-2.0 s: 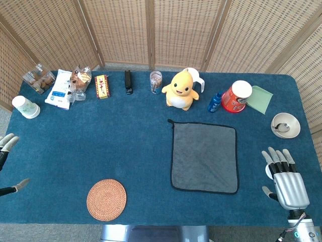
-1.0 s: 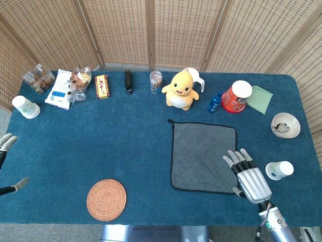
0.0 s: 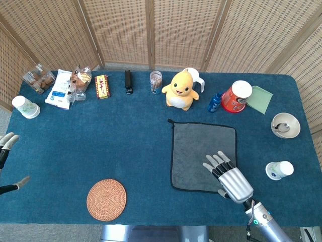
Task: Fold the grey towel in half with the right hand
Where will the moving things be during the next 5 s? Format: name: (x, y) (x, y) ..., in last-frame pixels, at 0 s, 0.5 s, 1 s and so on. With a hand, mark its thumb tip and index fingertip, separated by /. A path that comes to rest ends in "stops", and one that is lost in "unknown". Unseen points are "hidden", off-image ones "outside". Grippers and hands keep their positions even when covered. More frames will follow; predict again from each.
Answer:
right robot hand: (219, 190)/(203, 164) (210, 196)/(192, 171) (206, 194)/(188, 170) (205, 194)/(186, 170) (204, 194)/(185, 170) (203, 191)/(187, 170) (203, 188)/(192, 176) (202, 186)/(198, 183) (202, 185)/(199, 182) (202, 181)/(200, 179) (205, 171)/(203, 169)

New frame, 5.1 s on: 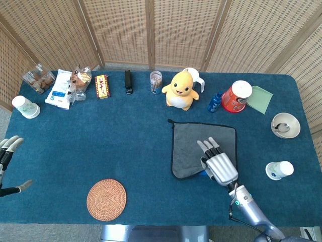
grey and blue towel: (204, 151) (204, 149) (204, 146) (204, 143) (204, 141) (204, 139) stops
left robot hand: (32, 180)/(23, 139) (33, 181)/(24, 140) (33, 181)/(25, 140) (33, 181)/(25, 140) (34, 181)/(26, 139) (35, 182)/(28, 140) (34, 181)/(27, 140) (34, 182)/(27, 140) (35, 183)/(28, 141) stops
right robot hand: (205, 169)/(203, 167) (203, 161)/(201, 158) (202, 151)/(200, 148) (201, 141)/(199, 138) (202, 133)/(200, 130) (203, 127)/(201, 124) (203, 126)/(196, 110) (205, 126)/(196, 104) (208, 131)/(198, 108) (206, 140)/(195, 119) (206, 144)/(196, 126)

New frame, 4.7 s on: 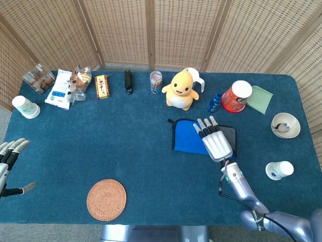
right robot hand: (204, 144)/(194, 125) (208, 144)/(198, 127) (209, 144)/(204, 135) (211, 144)/(208, 140) (211, 144)/(208, 139) (212, 144)/(205, 134) (214, 144)/(204, 129) (214, 143)/(204, 128) (214, 142)/(208, 132) (215, 141)/(213, 137) (222, 138)/(220, 134)

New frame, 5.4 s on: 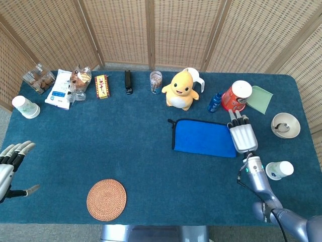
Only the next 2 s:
left robot hand: (39, 186)/(35, 144) (40, 186)/(35, 144) (39, 186)/(35, 144) (35, 185)/(29, 143) (29, 180)/(16, 140)
right robot hand: (231, 132)/(229, 128) (238, 132)/(235, 128) (226, 142)/(217, 114) (235, 149)/(232, 120) (257, 171)/(269, 137)

